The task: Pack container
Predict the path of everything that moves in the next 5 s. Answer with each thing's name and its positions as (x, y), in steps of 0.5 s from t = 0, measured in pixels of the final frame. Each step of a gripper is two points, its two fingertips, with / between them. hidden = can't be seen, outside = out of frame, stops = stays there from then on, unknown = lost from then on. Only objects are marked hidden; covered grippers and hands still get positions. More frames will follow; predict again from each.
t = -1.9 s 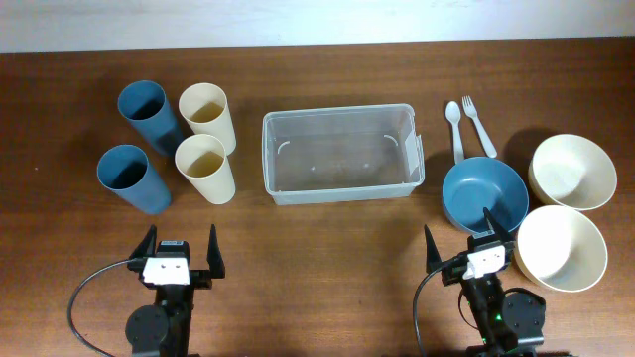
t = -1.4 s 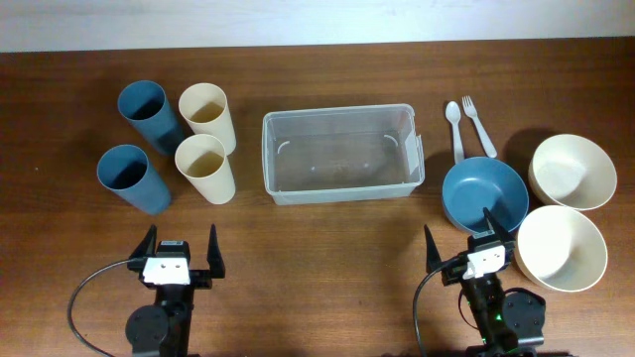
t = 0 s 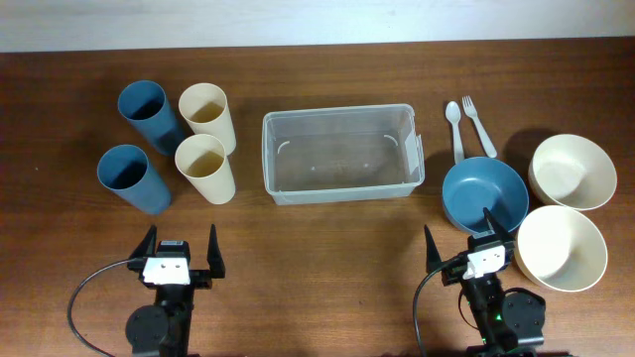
robot's right gripper: (427, 227)/(478, 211) (427, 227)/(478, 211) (427, 227)/(478, 211) (427, 227)/(478, 211) (427, 227)/(478, 211) (424, 228)/(475, 211) (407, 239)/(450, 216) (428, 220)/(478, 202) (426, 182)/(475, 178) (449, 152)/(498, 161) (487, 151)/(534, 176)

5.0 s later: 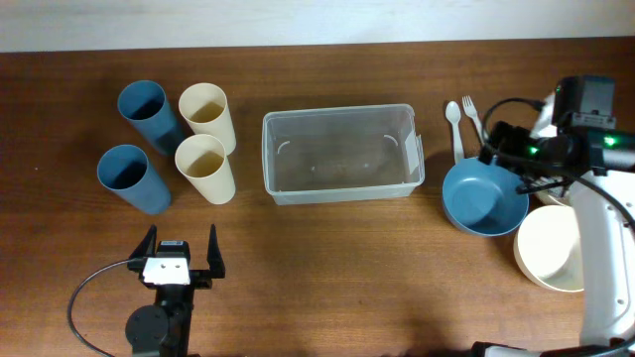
robot's right gripper: (487, 151)/(534, 176) (547, 187)/(584, 232) (574, 228)/(595, 278) (579, 248)/(597, 300) (552, 262)/(565, 312) (549, 263)/(561, 311) (549, 261)/(560, 310) (554, 275)/(559, 296) (558, 285)/(558, 286) (558, 289)/(558, 289) (595, 277)/(595, 277)

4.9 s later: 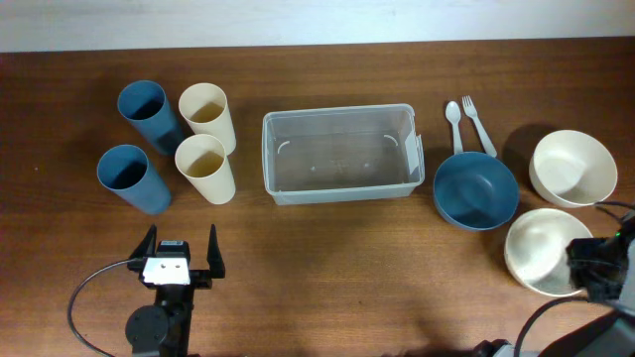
cream bowl: (551, 252) (551, 254) (551, 254) (551, 254) (549, 250) (545, 242) (565, 256) (570, 234) (539, 190) (489, 145) (407, 119)
robot's right gripper: (576, 285)/(576, 285) (609, 265)/(614, 283) (551, 272)/(560, 308) (547, 266)/(558, 306) (546, 284)/(548, 289) (546, 284)/(546, 284) (574, 297)/(574, 297) (569, 274)/(569, 274) (563, 225)/(563, 225) (508, 158)/(508, 158) (435, 134)/(435, 134)

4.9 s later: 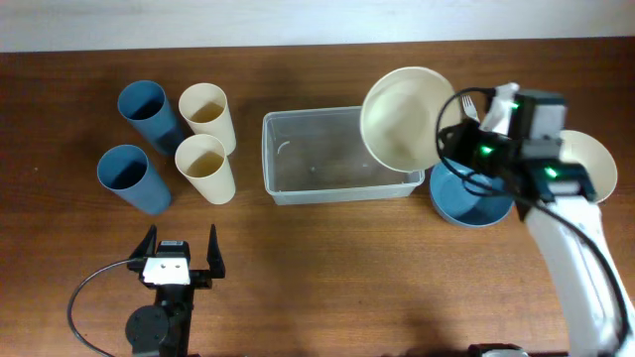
cream bowl: (409, 119) (392, 123) (375, 126) (370, 132) (369, 138) (367, 143) (366, 148) (363, 149) (364, 147) (367, 152) (367, 152)
robot's right gripper: (441, 134)/(441, 134) (411, 130)/(411, 130) (407, 136)/(407, 136) (404, 146)/(404, 146) (403, 152)/(403, 152) (401, 156)/(401, 156) (400, 162)/(400, 162) (396, 160)/(398, 160) (397, 151)/(402, 153) (397, 150)/(407, 155) (418, 93)/(467, 112)

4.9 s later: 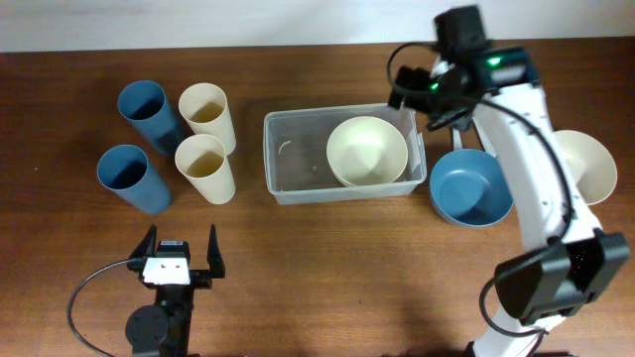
cream bowl: (573, 169) (573, 169) (573, 169) (573, 169) (573, 169) (573, 169) (573, 169) (564, 164) (557, 160) (566, 144) (561, 83)
robot's right gripper: (397, 98)/(443, 115) (530, 105)/(574, 140) (585, 167)/(602, 214) (580, 176)/(591, 222) (564, 180)/(573, 225) (566, 181)/(574, 218) (565, 182)/(573, 217) (569, 199)/(569, 200) (566, 194)/(566, 194) (570, 181)/(570, 181) (571, 119)/(571, 119)

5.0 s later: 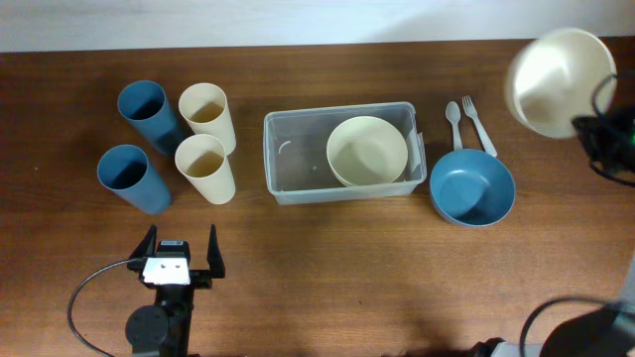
cream bowl: (561, 83) (490, 99) (420, 114) (371, 126) (367, 131) (366, 137) (366, 139) (368, 147) stops
robot's right gripper: (571, 119)/(571, 119) (459, 115)/(459, 115) (418, 130)/(418, 130) (408, 137)/(408, 137) (405, 140)/(405, 140) (403, 145)/(404, 145) (403, 146)/(404, 146) (399, 145)/(407, 148) (397, 134)/(413, 139) (478, 103)/(529, 132) (486, 161)/(534, 191)

